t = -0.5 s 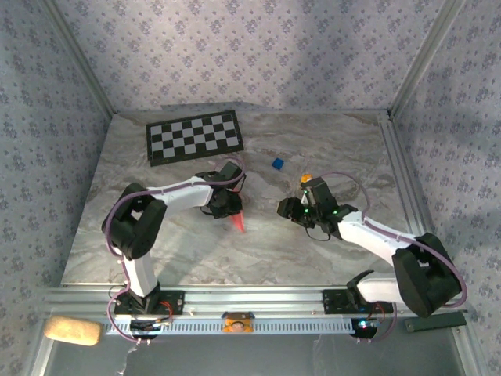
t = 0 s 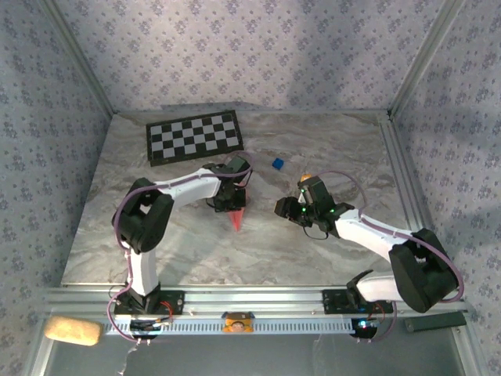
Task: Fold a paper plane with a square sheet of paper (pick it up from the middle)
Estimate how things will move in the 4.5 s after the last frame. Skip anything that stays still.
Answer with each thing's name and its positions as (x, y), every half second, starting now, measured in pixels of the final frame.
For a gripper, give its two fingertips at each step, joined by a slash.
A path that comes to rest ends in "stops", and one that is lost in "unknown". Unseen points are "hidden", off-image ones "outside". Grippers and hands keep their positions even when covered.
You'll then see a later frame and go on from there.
robot's left gripper: (235, 209)/(235, 209) (238, 216)/(240, 216) (237, 217)/(241, 217) (232, 215)/(243, 217) (231, 215)/(243, 217) (234, 213)/(246, 215) (234, 212)/(247, 213) (218, 189)/(245, 191) (142, 181)/(172, 176) (134, 185)/(161, 180)
robot's right gripper: (277, 209)/(287, 214) (277, 209)/(287, 213) (277, 209)/(287, 213) (280, 207)/(290, 211) (282, 207)/(293, 212) (282, 207)/(293, 212) (283, 208)/(293, 213) (296, 196)/(314, 201) (343, 184)/(371, 190) (330, 186)/(357, 185)

